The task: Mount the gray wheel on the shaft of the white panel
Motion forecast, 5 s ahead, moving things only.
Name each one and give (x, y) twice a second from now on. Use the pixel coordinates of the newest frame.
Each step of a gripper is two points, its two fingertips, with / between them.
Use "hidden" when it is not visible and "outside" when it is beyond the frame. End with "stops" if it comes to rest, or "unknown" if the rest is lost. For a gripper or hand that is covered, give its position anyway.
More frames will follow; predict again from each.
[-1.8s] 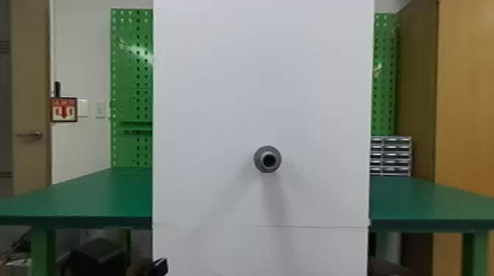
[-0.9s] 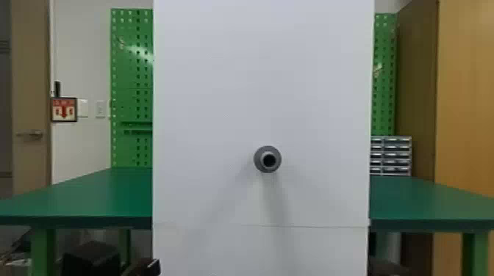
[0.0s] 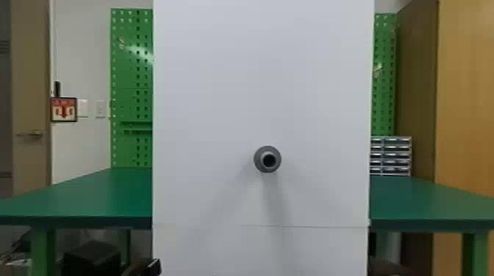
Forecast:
gray five-spoke wheel: hidden (283, 275) (279, 268) (275, 246) (276, 217) (277, 191) (277, 170) (272, 164) (273, 162) (272, 159) (272, 156)
robot's left gripper: (167, 255)/(217, 269) (168, 255)/(218, 269) (167, 255)/(217, 270) (168, 257)/(218, 271) (173, 256)/(222, 271) (181, 257)/(231, 274) (186, 257)/(236, 275) stops
robot's right gripper: outside outside (339, 272)/(345, 272) (336, 243)/(342, 243) (339, 219)/(345, 220) (340, 196)/(347, 197) (339, 180)/(345, 181) (334, 177)/(340, 178) (332, 175)/(338, 176) (331, 174)/(337, 176) (330, 169)/(335, 170)

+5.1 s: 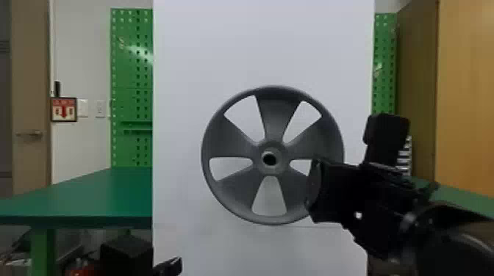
robot's right gripper: (329, 169)/(334, 170) (327, 168)/(332, 169) (324, 169)/(329, 170) (323, 170)/(328, 171) (322, 170)/(327, 171) (324, 170)/(329, 171) (323, 170)/(328, 171) (323, 170)/(328, 171) (327, 171)/(332, 172) (326, 173)/(331, 174) (312, 171)/(342, 181)

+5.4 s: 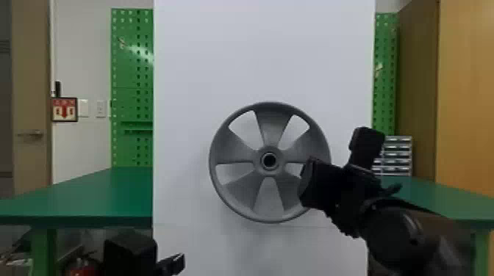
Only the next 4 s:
robot's left gripper: (191, 251)/(240, 271) (191, 252)/(240, 272) (189, 254)/(238, 274) (183, 253)/(233, 271) (177, 251)/(227, 269) (175, 252)/(224, 268) (171, 255)/(220, 270) (165, 255)/(214, 270) (164, 256)/(213, 270)
robot's right gripper: (307, 170)/(349, 184) (307, 170)/(349, 184) (303, 186)/(348, 197) (301, 233)/(351, 241) outside outside outside outside outside

